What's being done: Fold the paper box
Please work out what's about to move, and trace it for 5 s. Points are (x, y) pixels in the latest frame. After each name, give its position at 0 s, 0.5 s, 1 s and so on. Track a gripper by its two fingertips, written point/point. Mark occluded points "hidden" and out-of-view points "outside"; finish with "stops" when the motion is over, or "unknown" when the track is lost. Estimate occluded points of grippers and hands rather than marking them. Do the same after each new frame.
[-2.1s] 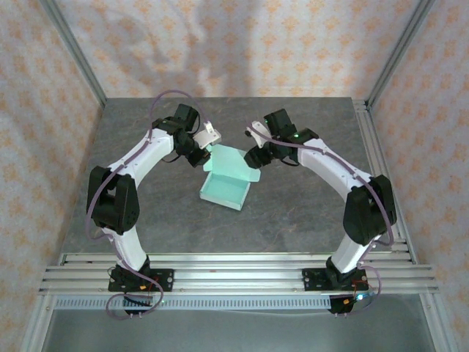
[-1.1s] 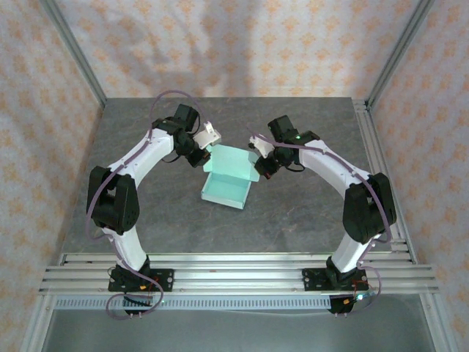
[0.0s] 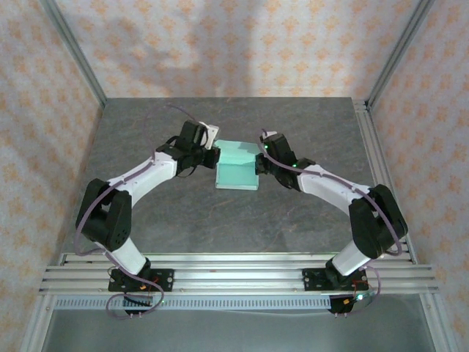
mint green paper box: (237, 165) (241, 165) (242, 169) (243, 173) (242, 174) (239, 174) (239, 174) (239, 175) (235, 176) stops
robot's left gripper: (218, 155)/(218, 155) (224, 155)/(224, 155) (226, 161)/(226, 161) (226, 171)/(226, 171) (227, 176)/(227, 176) (222, 174)/(229, 177) (195, 152)/(218, 155) (209, 147)/(228, 150) (208, 172)/(222, 174) (210, 180)/(219, 180) (206, 170)/(214, 170)
robot's right gripper: (260, 158)/(260, 158) (262, 162)/(262, 162) (262, 170)/(263, 170) (260, 174)/(261, 174) (250, 177)/(267, 174) (262, 159)/(280, 160) (253, 152)/(271, 155) (251, 160)/(268, 165) (249, 169)/(263, 175) (246, 166)/(253, 168) (246, 163)/(255, 166)

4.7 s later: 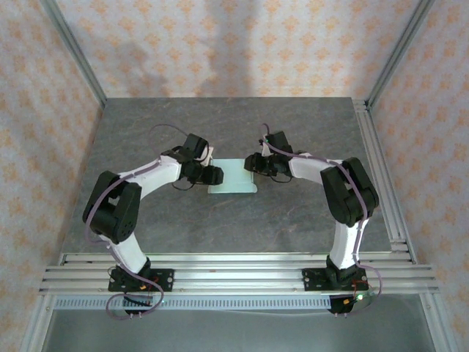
mint green paper box: (233, 176) (232, 176) (232, 176) (232, 172) (231, 168) (237, 162) (243, 156) (251, 151) (263, 145) (267, 154) (267, 158)
robot's left gripper: (207, 179)/(220, 179) (208, 170)/(214, 170) (211, 173)/(213, 173) (210, 170)/(210, 170) (211, 169)/(211, 169) (207, 172)/(212, 171) (204, 166)/(226, 174) (213, 159)/(233, 179) (220, 152)/(237, 174) (236, 152)/(249, 176) (240, 151)/(250, 171)
robot's right gripper: (246, 166)/(253, 168) (247, 163)/(256, 166) (249, 164)/(258, 166) (250, 159)/(262, 163) (244, 159)/(253, 166) (244, 157)/(250, 163) (255, 151)/(259, 157) (265, 142)/(269, 148) (284, 139)/(285, 146) (290, 149)/(291, 157) (289, 153)/(290, 161)

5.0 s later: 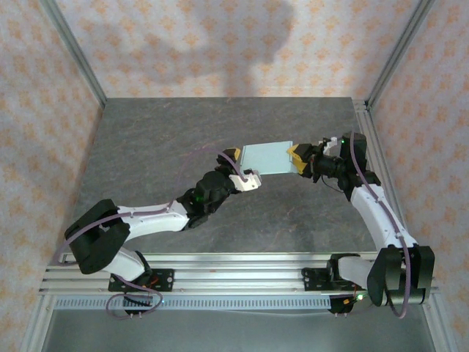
mint green paper box: (267, 158) (268, 158) (262, 169) (255, 180) (248, 191) stops
robot's left gripper: (240, 151)/(250, 170) (244, 157)/(248, 167) (244, 161)/(247, 170) (230, 178)/(234, 187) (224, 191)/(227, 200) (226, 192)/(229, 201) (226, 192)/(229, 201) (226, 192)/(229, 201) (226, 191)/(230, 200) (228, 190)/(232, 199) (227, 186)/(234, 200)
robot's right gripper: (289, 153)/(290, 161) (289, 153)/(290, 161) (293, 146)/(296, 163) (303, 153)/(319, 159) (278, 176)/(289, 170) (270, 182)/(274, 178) (272, 180)/(274, 179) stops

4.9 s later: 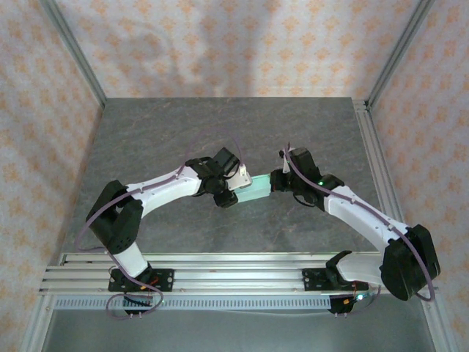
robot's left gripper: (227, 188)/(232, 200) (224, 174)/(239, 195) (217, 176)/(227, 181) (220, 181)/(224, 182) (224, 179)/(224, 179) (226, 180)/(226, 180) (227, 183)/(227, 183) (229, 182)/(229, 182) (224, 185)/(235, 186) (227, 180)/(242, 180) (230, 183)/(235, 182)
robot's right gripper: (273, 177)/(273, 177) (271, 178)/(271, 178) (271, 177)/(271, 177) (270, 177)/(270, 177) (271, 177)/(271, 177) (271, 177)/(271, 177) (271, 182)/(271, 182) (263, 171)/(279, 170) (261, 171)/(275, 172) stops

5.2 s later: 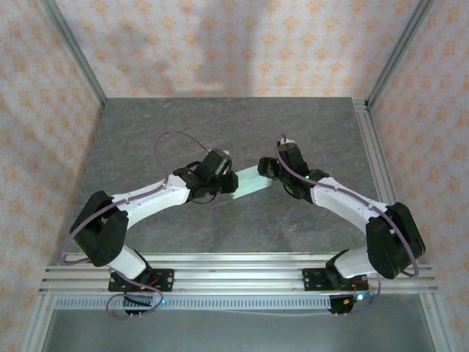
mint green paper box: (249, 181) (249, 180) (248, 178) (248, 177) (248, 177) (248, 175) (250, 175) (251, 175) (251, 175) (252, 174) (256, 169)
robot's left gripper: (230, 182)/(235, 182) (225, 182)/(237, 181) (222, 179)/(231, 178) (219, 179)/(233, 177) (224, 173)/(228, 172) (221, 171)/(229, 169) (215, 156)/(235, 165) (230, 163)/(238, 181) (230, 169)/(232, 178) (230, 170)/(232, 179) (235, 166)/(237, 175)
robot's right gripper: (263, 164)/(278, 166) (266, 164)/(272, 165) (267, 164)/(271, 164) (268, 164)/(271, 165) (268, 164)/(271, 164) (270, 162)/(271, 162) (268, 154)/(283, 159) (283, 158)/(298, 166) (281, 163)/(296, 170) (279, 157)/(288, 172) (270, 160)/(271, 173)

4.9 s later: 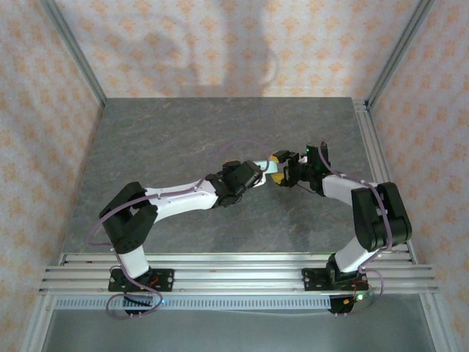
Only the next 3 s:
mint green paper box: (256, 169) (256, 169) (257, 154) stops
robot's left gripper: (235, 166)/(236, 175) (232, 158)/(238, 181) (200, 153)/(224, 170) (158, 155)/(185, 156) (138, 166)/(164, 163) (144, 167)/(170, 165) (144, 166)/(169, 164)
robot's right gripper: (271, 159)/(272, 174) (270, 162)/(271, 171) (271, 147)/(275, 157) (285, 145)/(302, 158) (320, 166)/(345, 173) (321, 162)/(345, 169) (321, 159)/(345, 166)

